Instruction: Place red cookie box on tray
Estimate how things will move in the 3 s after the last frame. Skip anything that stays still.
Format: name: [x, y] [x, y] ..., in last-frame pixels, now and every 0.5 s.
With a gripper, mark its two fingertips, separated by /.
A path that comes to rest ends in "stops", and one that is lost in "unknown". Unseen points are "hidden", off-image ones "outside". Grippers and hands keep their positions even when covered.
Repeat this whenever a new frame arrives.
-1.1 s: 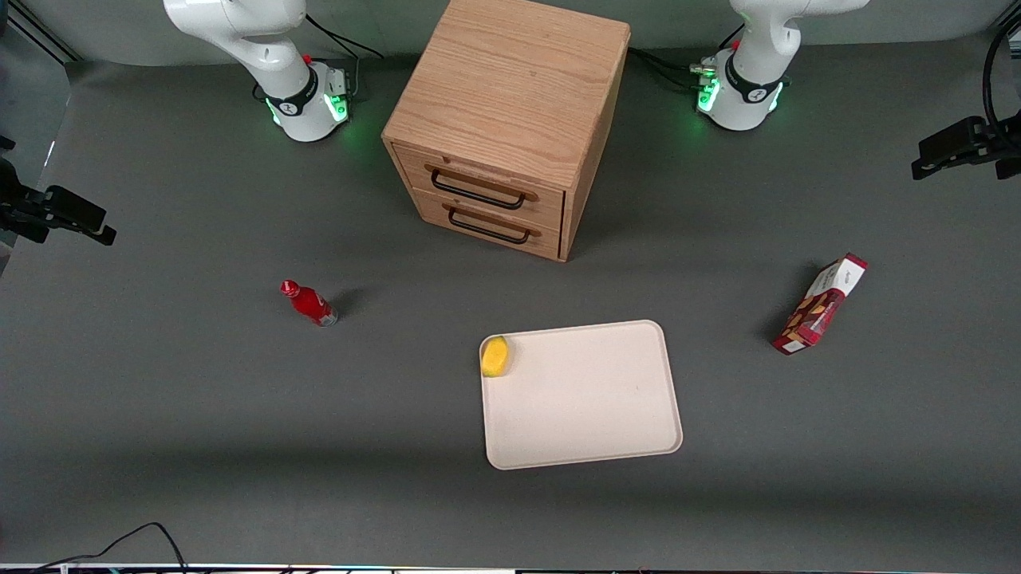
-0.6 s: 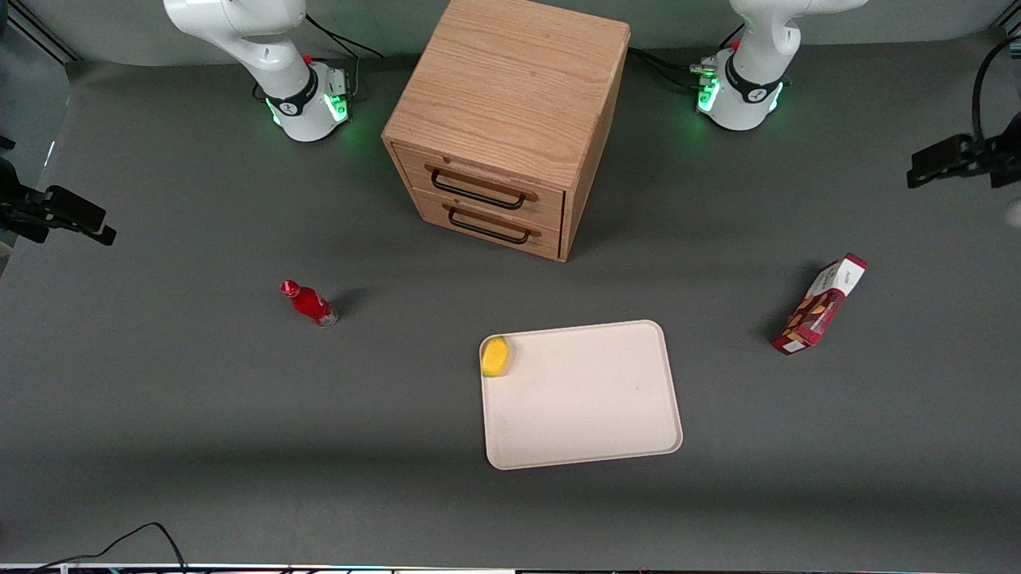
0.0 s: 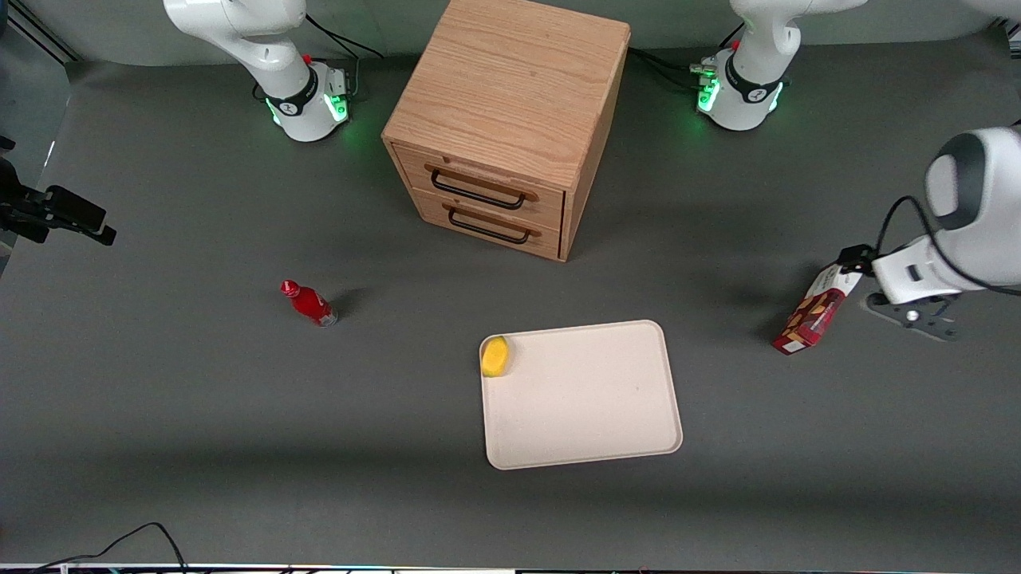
red cookie box: [820, 305] [823, 302] [825, 288] [721, 303] [662, 373] stops
gripper: [837, 273]/[887, 294] [801, 301]/[822, 310] [849, 285]/[854, 287] [713, 316]/[718, 316] [660, 384]/[670, 383] [702, 349]/[755, 347] [867, 214]/[938, 220]

